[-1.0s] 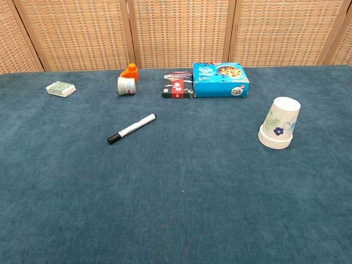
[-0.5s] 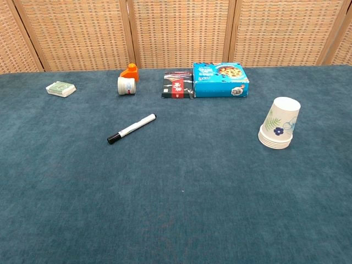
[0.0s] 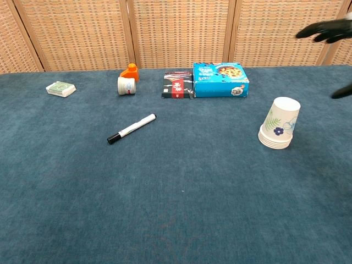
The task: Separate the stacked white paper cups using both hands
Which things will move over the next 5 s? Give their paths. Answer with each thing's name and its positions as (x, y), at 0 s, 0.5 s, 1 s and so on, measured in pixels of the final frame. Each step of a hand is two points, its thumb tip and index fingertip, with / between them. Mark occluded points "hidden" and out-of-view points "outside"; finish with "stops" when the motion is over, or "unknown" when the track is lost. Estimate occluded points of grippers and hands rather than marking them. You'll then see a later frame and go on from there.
white floral paper cup stack: (280, 122) (280, 122) (280, 122) (273, 112) (246, 90) (197, 76) (168, 73) (164, 65) (168, 68) (169, 69) (171, 69)
white floral paper cup stack: (279, 125) (279, 125) (279, 125) (271, 115) (243, 94) (193, 79) (164, 76) (159, 68) (163, 71) (164, 71) (166, 71)
left robot hand: outside outside outside outside (38, 81)/(59, 21) (75, 81)/(96, 25) (111, 83)/(128, 42) (131, 82)/(139, 48) (135, 71)/(136, 55) (137, 65)/(137, 57) (138, 66)/(139, 58)
right robot hand: (332, 97)/(296, 37) (290, 117)/(259, 77) (289, 122)/(271, 94) (282, 114)/(271, 89) (259, 89)/(255, 64) (209, 71)/(214, 53) (178, 66)/(187, 54) (174, 56)/(184, 50) (178, 59)/(188, 53) (180, 63)/(191, 56) (183, 63)/(193, 56)

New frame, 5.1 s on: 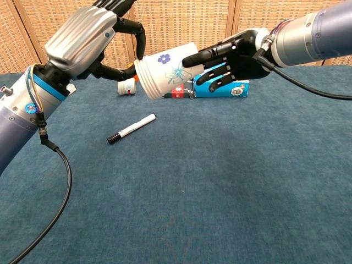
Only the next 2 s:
white floral paper cup stack: (172, 69) (192, 56) (233, 69) (263, 105) (271, 125)
white floral paper cup stack: (166, 71) (142, 74) (82, 79) (38, 112) (30, 136)
left robot hand: (139, 67)/(140, 59) (116, 64)/(118, 56) (58, 67)/(62, 59) (14, 93)/(40, 71) (4, 113)/(57, 67)
right robot hand: (183, 63)/(193, 56) (202, 51)/(213, 45) (244, 68)/(247, 52) (275, 102)/(260, 65) (285, 113)/(259, 61)

